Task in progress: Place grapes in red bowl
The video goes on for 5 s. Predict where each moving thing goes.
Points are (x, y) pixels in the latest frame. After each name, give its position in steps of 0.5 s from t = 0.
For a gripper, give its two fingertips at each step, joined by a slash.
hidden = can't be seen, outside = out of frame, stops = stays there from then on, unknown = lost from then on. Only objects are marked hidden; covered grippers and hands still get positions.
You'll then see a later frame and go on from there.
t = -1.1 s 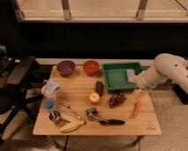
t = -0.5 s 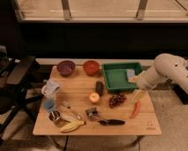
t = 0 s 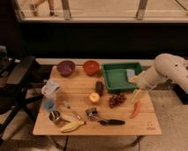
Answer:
bunch of dark red grapes: (117, 100) (117, 100) (117, 100) (117, 100) (117, 100) (117, 100) (117, 100) (117, 101) (118, 99) (119, 88) (119, 76)
robot's right gripper: (132, 102)/(130, 82) (132, 102)/(130, 82) (132, 102)/(130, 82) (131, 105)/(127, 85) (126, 110)/(121, 92) (120, 110)/(115, 92) (119, 109)/(115, 92) (118, 106)/(116, 98) (121, 101)/(121, 100) (125, 90)/(125, 89) (124, 74)/(124, 73)

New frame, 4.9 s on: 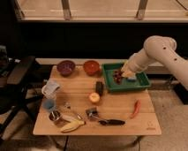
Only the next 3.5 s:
bunch of dark red grapes: (119, 76) (120, 75) (113, 67) (107, 62) (101, 57) (96, 54) (93, 56) (92, 58)
robot's right gripper: (125, 76)/(125, 74) (125, 74)/(124, 73) (118, 67)/(118, 66) (110, 56)/(110, 55) (108, 55)/(108, 54) (100, 52)/(100, 51) (96, 56)/(95, 51) (97, 63)/(96, 48)

